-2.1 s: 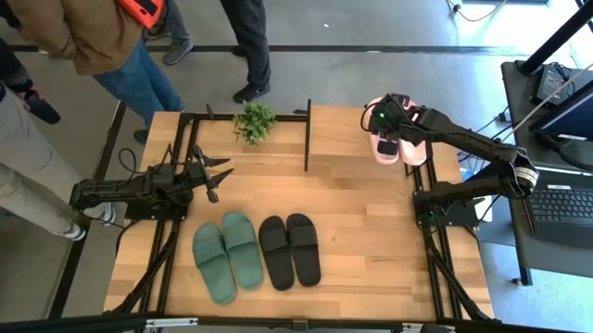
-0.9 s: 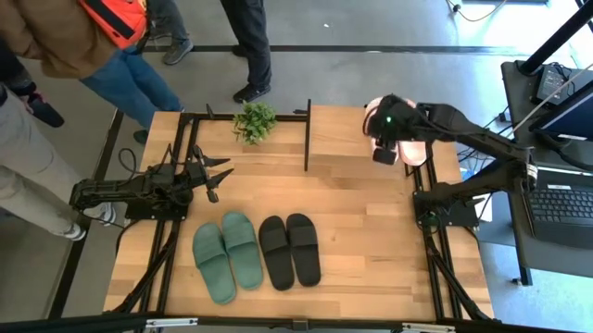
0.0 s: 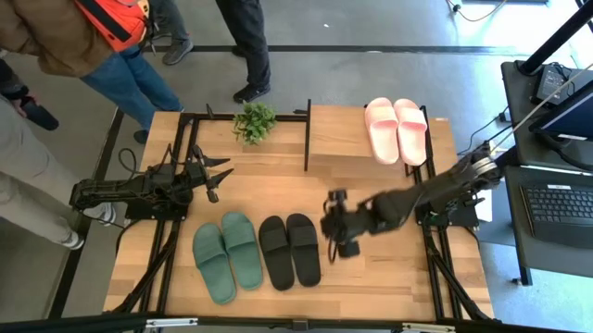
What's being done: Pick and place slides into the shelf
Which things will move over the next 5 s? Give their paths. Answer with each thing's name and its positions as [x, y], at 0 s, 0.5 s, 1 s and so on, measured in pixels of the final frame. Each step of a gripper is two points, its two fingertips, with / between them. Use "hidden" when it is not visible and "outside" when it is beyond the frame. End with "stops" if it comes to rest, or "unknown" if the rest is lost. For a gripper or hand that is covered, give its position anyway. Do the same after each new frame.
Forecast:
black slide: [303, 250] [303, 250] [303, 248] [304, 245] [303, 245] [303, 245] [303, 245] [319, 253] [342, 251] [355, 236] [366, 218]
robot's right gripper: [326, 228]/[324, 218] [311, 255]/[310, 245] [305, 245]/[305, 236] [302, 237]/[302, 228] [300, 241]/[300, 232] [300, 240]/[299, 232] [299, 236]/[299, 235] [309, 238]/[309, 238] [343, 240]/[343, 240] [366, 211]/[366, 210] [376, 195]/[376, 194]

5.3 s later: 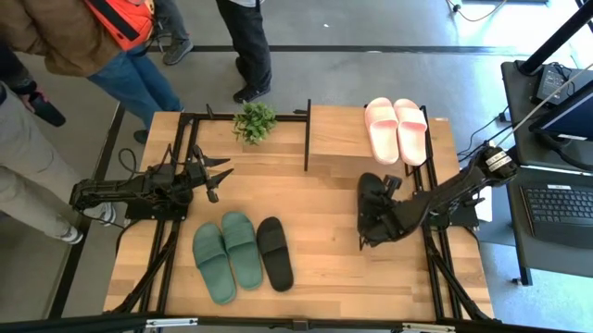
black slide: [372, 207] [372, 201] [372, 194] [373, 188] [376, 184] [378, 180] [379, 178] [378, 178] [377, 179] stops
robot's right gripper: [371, 192]/[372, 191] [372, 187]/[373, 186] [372, 185]/[372, 184] [370, 178]/[370, 177] [372, 174]/[372, 174] [375, 169]/[375, 168] [377, 170]/[377, 168] [377, 173]/[377, 167] [372, 178]/[371, 171] [375, 181]/[374, 174] [371, 185]/[372, 177]

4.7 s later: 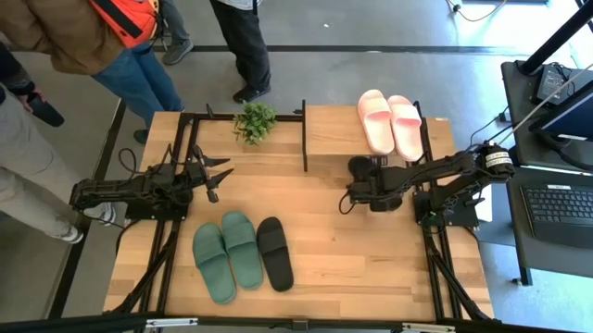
black slide: [374, 183] [374, 183] [374, 183] [376, 181] [379, 178] [378, 178] [378, 178] [378, 178] [379, 177] [382, 176] [387, 174]
robot's right gripper: [375, 182]/[374, 174] [364, 194]/[366, 186] [346, 199]/[350, 192] [356, 184]/[361, 179] [359, 173]/[365, 168] [351, 186]/[355, 180] [367, 195]/[373, 190] [385, 196]/[388, 194] [396, 201]/[397, 201] [390, 206]/[390, 206] [386, 207]/[386, 207]

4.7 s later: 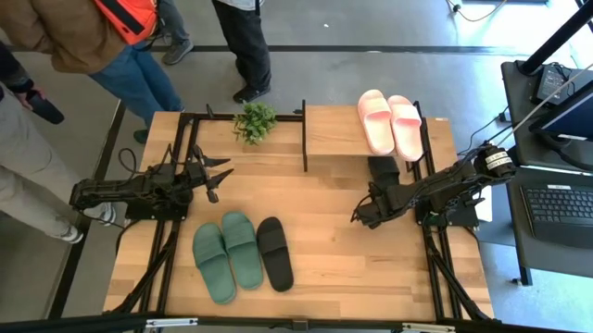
black slide: [385, 175] [388, 174] [388, 174] [388, 174] [388, 174] [388, 174] [390, 174] [394, 171] [393, 165] [392, 159] [391, 157]
robot's right gripper: [387, 207]/[387, 207] [382, 207]/[382, 207] [380, 209]/[384, 206] [379, 211]/[387, 204] [382, 210]/[386, 205] [382, 210]/[385, 206] [383, 205]/[384, 204] [389, 200]/[389, 199] [388, 190]/[389, 190] [391, 185]/[391, 185] [391, 184]/[391, 183]

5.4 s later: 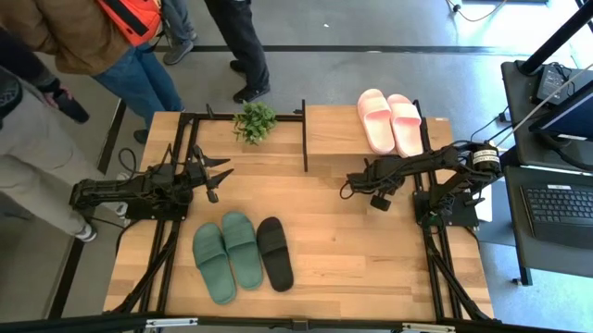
black slide: [274, 253] [274, 253] [274, 253] [274, 253] [274, 253] [274, 253] [274, 253] [274, 253] [274, 253] [276, 253] [288, 253]
robot's right gripper: [392, 185]/[392, 184] [392, 187]/[394, 182] [391, 189]/[394, 184] [376, 193]/[379, 187] [327, 213]/[328, 206] [310, 228]/[310, 221] [303, 234]/[303, 223] [292, 246]/[292, 226] [283, 248]/[281, 230] [278, 246]/[277, 234] [282, 237]/[282, 236]

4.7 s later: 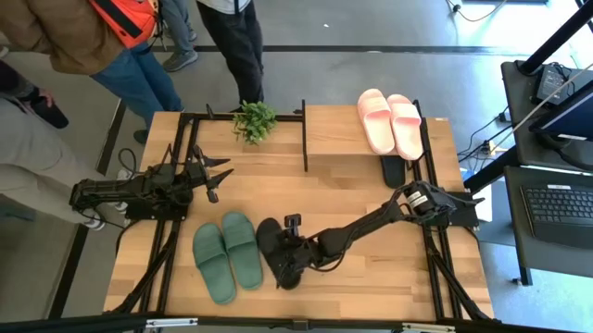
black slide: [277, 253] [296, 253] [335, 232] [359, 214] [373, 199] [374, 194] [373, 192] [371, 191] [369, 190] stops
robot's right gripper: [278, 243]/[277, 235] [289, 234]/[289, 233] [334, 213]/[335, 212] [362, 195]/[362, 194] [380, 181]/[380, 180] [376, 178]/[376, 178] [375, 179]/[377, 175] [370, 182]/[375, 176] [369, 182]/[374, 176] [377, 181]/[383, 175] [379, 180]/[386, 174]

